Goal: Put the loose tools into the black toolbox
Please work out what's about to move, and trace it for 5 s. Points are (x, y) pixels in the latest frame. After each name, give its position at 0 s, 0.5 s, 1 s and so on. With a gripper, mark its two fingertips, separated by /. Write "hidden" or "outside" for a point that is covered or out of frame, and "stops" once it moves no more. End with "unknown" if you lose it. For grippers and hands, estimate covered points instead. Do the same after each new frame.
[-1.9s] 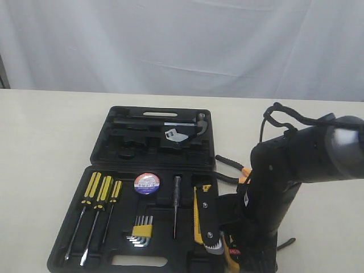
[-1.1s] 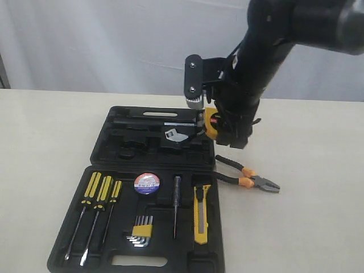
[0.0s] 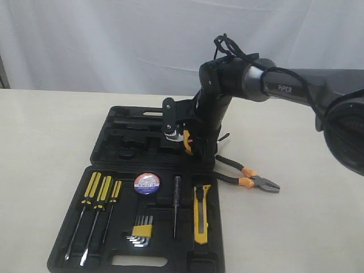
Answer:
yellow tape measure: (196, 143) (193, 133) (189, 121) (199, 140) (200, 140) (197, 141) (193, 144) (195, 147) (197, 147) (197, 149) (196, 152)
robot's right gripper: (198, 157)/(197, 133) (193, 147)/(198, 125) (190, 134)/(195, 112) (201, 153)/(201, 132) (203, 152)/(203, 131) (200, 153)/(200, 132) (195, 155)/(193, 134) (197, 160)/(196, 139) (201, 159)/(200, 138) (201, 161)/(201, 136) (197, 151)/(198, 126)

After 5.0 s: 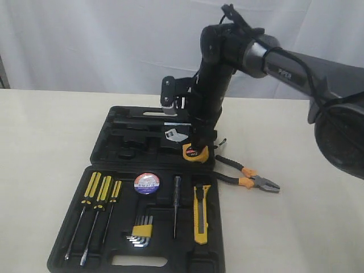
robot's right gripper: (196, 148)/(197, 123) (199, 124)/(199, 124) (203, 143)/(203, 143) (200, 145)/(200, 145) (200, 149)/(200, 149) (191, 150)/(191, 150) (189, 148)/(190, 148) (263, 96)/(263, 96) (280, 152)/(280, 152) (271, 165)/(273, 141) (258, 183)/(254, 157)

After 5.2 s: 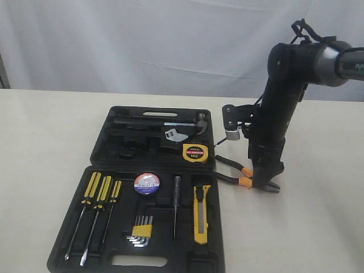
black and orange pliers: (247, 176) (247, 176) (247, 176) (247, 176) (248, 175) (253, 174) (258, 172) (260, 130) (165, 127) (133, 139) (135, 146)
robot's right gripper: (257, 185)/(252, 158) (253, 185)/(250, 152) (246, 192)/(249, 159) (245, 196)/(249, 164) (247, 199)/(251, 168) (249, 194)/(253, 179) (264, 184)/(265, 167) (264, 142)/(265, 122) (168, 138)/(169, 117) (137, 145)/(139, 123) (143, 157)/(145, 135)

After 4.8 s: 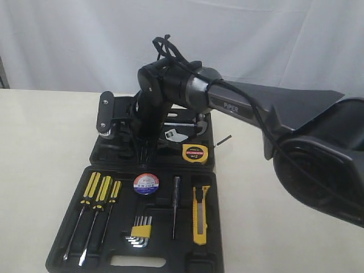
black and orange pliers: (134, 144) (138, 149) (138, 151) stops
robot's right gripper: (139, 152)/(141, 130) (143, 156)/(144, 135) (142, 158)/(144, 137) (142, 160)/(144, 135) (152, 163)/(154, 142) (140, 107)/(140, 107) (48, 127)/(48, 127) (35, 191)/(35, 191) outside outside (140, 248)/(140, 247)

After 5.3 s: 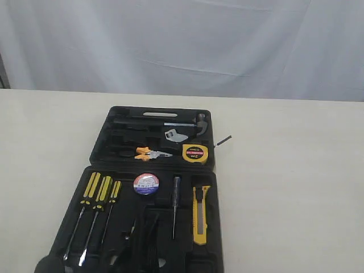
yellow tape measure: (195, 153) (195, 153) (195, 153) (195, 153) (195, 153) (197, 166) hidden hidden hidden hidden hidden
black and orange pliers: (139, 153) (139, 153) (139, 153) (139, 153) (139, 153) (139, 164) hidden hidden hidden hidden hidden
black toolbox: (143, 192) (143, 192) (143, 192) (143, 192) (143, 192) (141, 203) (146, 202) (159, 197) (172, 198) (182, 198) (182, 198)
robot's right gripper: outside outside/(131, 267) outside/(132, 257) outside/(135, 259) outside/(134, 263) outside/(126, 260) outside/(111, 265) (137, 143)/(143, 133) (207, 137)/(207, 136) (208, 162)/(208, 162) (208, 162)/(209, 162)

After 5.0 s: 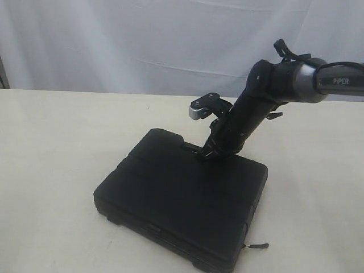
robot's right gripper: (208, 162)/(209, 162) (208, 164)/(212, 161) (195, 147)/(216, 133) (203, 135)/(214, 127) (263, 144)/(263, 144) (259, 99)/(259, 99) (339, 150)/(339, 150) outside outside outside outside

